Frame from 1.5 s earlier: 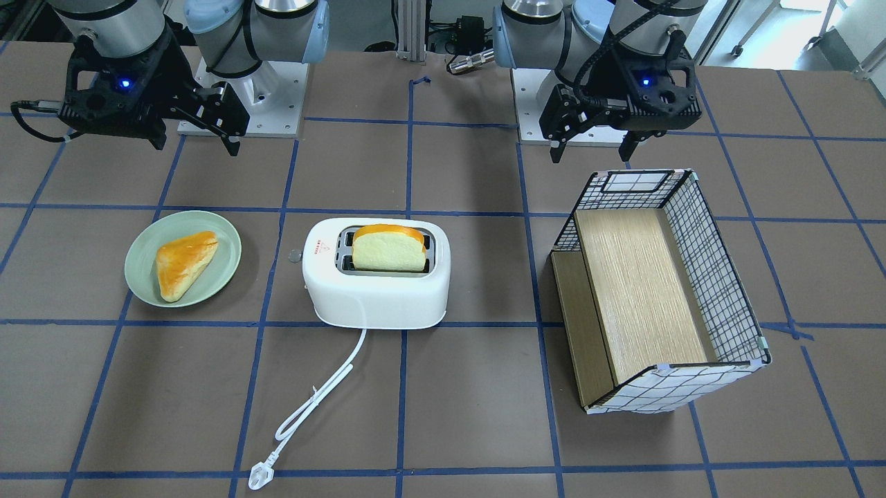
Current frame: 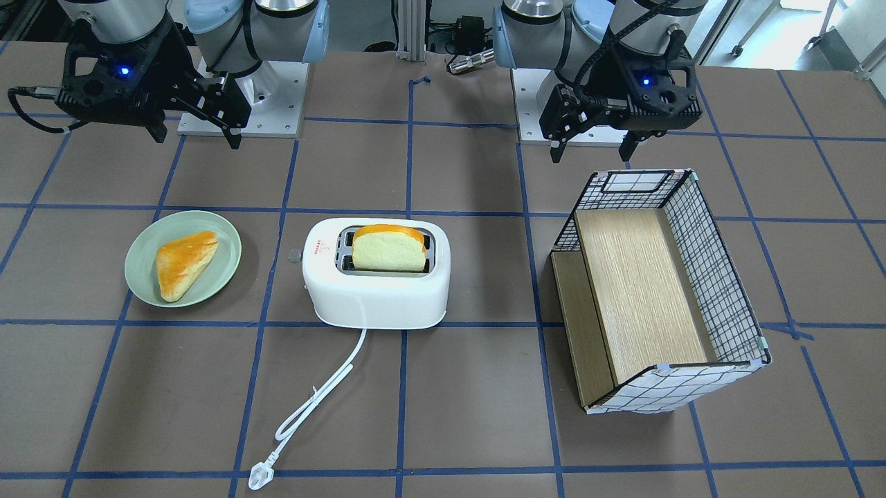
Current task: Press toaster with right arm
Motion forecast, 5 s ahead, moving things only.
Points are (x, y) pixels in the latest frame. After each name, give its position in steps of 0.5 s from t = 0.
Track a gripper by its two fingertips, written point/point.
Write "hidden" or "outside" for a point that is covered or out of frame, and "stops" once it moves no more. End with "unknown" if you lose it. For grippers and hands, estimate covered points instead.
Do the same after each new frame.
robot's right gripper: (235, 145)/(167, 139) (244, 149)/(177, 144) (244, 155)/(188, 151) (239, 166)/(235, 166) (265, 206)/(265, 206) (277, 227)/(277, 227) (286, 236)/(286, 236) (293, 241)/(293, 241) (295, 247)/(295, 247) (296, 252)/(296, 252) (296, 254)/(296, 254)

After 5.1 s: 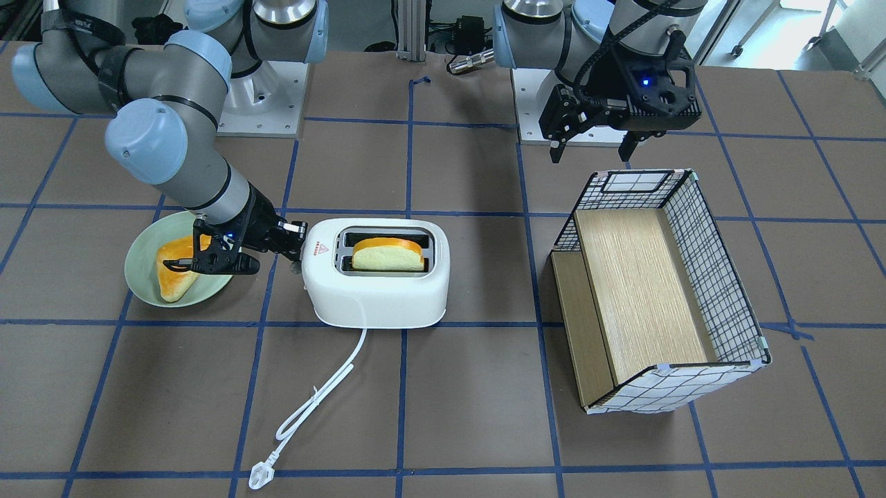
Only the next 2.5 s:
robot's right gripper: (296, 255)/(296, 255) (296, 256)/(296, 256) (291, 255)/(290, 255) (277, 245)/(251, 243) (254, 204)/(195, 198) (241, 166)/(179, 157)

